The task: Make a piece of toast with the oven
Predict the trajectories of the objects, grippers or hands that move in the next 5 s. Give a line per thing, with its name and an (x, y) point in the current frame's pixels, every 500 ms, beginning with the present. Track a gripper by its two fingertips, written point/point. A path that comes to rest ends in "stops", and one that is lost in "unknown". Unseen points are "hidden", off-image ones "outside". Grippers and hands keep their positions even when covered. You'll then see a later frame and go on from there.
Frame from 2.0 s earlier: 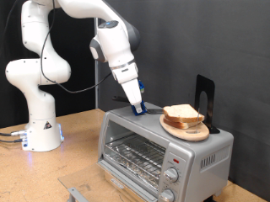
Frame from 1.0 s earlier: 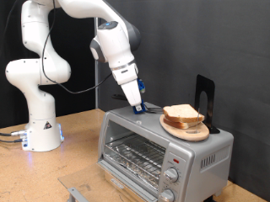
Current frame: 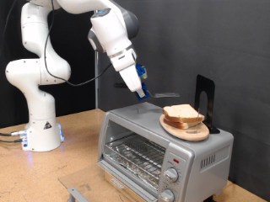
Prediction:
black slotted spatula with blue grip block: (146, 91) (136, 85) (124, 84) (112, 90) (106, 102) (108, 106) (112, 105) (118, 105) (121, 105) (125, 106) (128, 106)
gripper: (142, 95)/(142, 92) (131, 89)/(132, 85) (111, 86)/(114, 82) (104, 92)/(109, 89) (95, 108)/(101, 104) (100, 110)/(104, 105) (104, 110)/(108, 105) (109, 110)/(114, 105) (115, 110)/(119, 105) (118, 111)/(122, 106) (121, 111)/(125, 105)

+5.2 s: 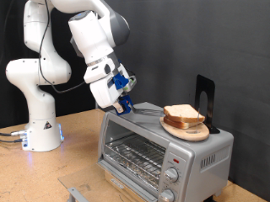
black slotted spatula with blue grip block: (130, 105) (132, 102) (133, 103) (134, 103) (139, 104) (146, 106) (152, 109) (153, 108) (154, 106) (156, 106) (159, 107)
slice of white bread: (184, 113) (184, 112) (184, 113) (185, 113) (186, 113) (187, 113) (187, 113) (188, 113) (188, 113) stops
gripper: (122, 110)/(126, 105) (125, 107)/(129, 102) (126, 105)/(130, 100) (126, 109)/(129, 104) (132, 109)/(136, 104) (140, 111)/(143, 106) (147, 114)/(150, 109) (150, 112)/(152, 107) (148, 110)/(150, 105) (150, 111)/(153, 106) (155, 113)/(157, 108)

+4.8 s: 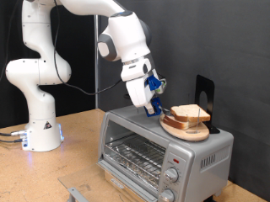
black slotted spatula with blue grip block: (159, 107) (160, 106) (161, 104) (160, 95) (157, 91) (149, 90) (137, 89) (128, 87) (120, 90) (106, 92) (92, 95)
slice of white bread: (190, 113) (190, 111) (190, 108) (190, 97) (187, 92) (179, 92) (166, 90) (156, 88) (148, 91) (132, 93) (117, 96)
gripper: (153, 112)/(156, 107) (156, 113)/(158, 108) (155, 109)/(158, 104) (155, 100)/(157, 95) (151, 95)/(153, 90) (145, 95)/(148, 90) (130, 94)/(134, 90) (121, 92)/(125, 87) (116, 94)/(120, 90) (97, 98)/(103, 93) (83, 100)/(89, 94)

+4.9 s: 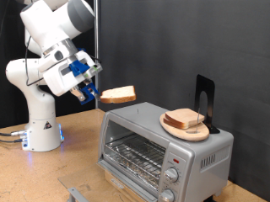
black slotted spatula with blue grip block: (93, 94) (86, 97) (85, 108) (85, 120) (85, 136) (85, 145) (85, 145) (86, 145) (87, 148) (92, 151) (103, 150)
slice of white bread: (119, 95) (111, 99) (110, 111) (110, 124) (110, 141) (109, 151) (110, 151) (112, 149) (114, 152) (119, 155) (129, 155)
gripper: (85, 99)/(91, 94) (78, 102)/(84, 97) (78, 107)/(85, 102) (78, 125)/(85, 119) (78, 141)/(84, 135) (77, 151)/(84, 144) (78, 151)/(84, 144) (79, 149)/(84, 142) (79, 153)/(81, 146) (85, 156)/(86, 150) (97, 154)/(96, 149)

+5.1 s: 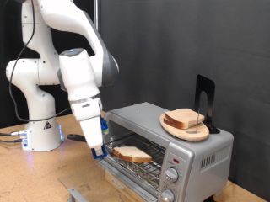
black slotted spatula with blue grip block: (105, 149) (108, 140) (103, 141) (97, 145) (91, 149) (91, 148) (93, 146) (95, 145) (98, 145) (101, 144) (101, 144)
slice of white bread: (132, 154) (133, 145) (132, 146) (131, 150) (130, 154) (133, 153) (136, 151) (138, 151) (140, 150) (143, 149) (144, 149)
gripper: (100, 153)/(99, 148) (105, 144)/(103, 139) (97, 147)/(95, 142) (95, 150)/(93, 146) (87, 153)/(85, 149) (85, 153)/(83, 148) (89, 149)/(87, 145) (92, 149)/(90, 144) (94, 148)/(92, 144) (97, 148)/(95, 143) (100, 147)/(98, 142)

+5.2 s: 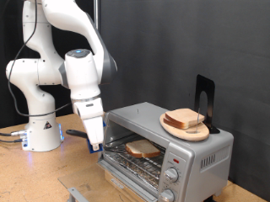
black slotted spatula with blue grip block: (100, 144) (85, 143) (81, 140) (81, 133) (84, 119) (87, 105) (97, 94) (117, 86) (128, 86) (133, 90) (138, 91)
gripper: (96, 148)/(94, 143) (82, 146)/(80, 141) (76, 145)/(76, 139) (76, 141)/(76, 136) (74, 114)/(75, 110) (73, 106)/(74, 102) (98, 96)/(97, 93) (116, 89)/(116, 86) (126, 89)/(125, 86) (130, 94)/(129, 91) (134, 94)/(133, 91)

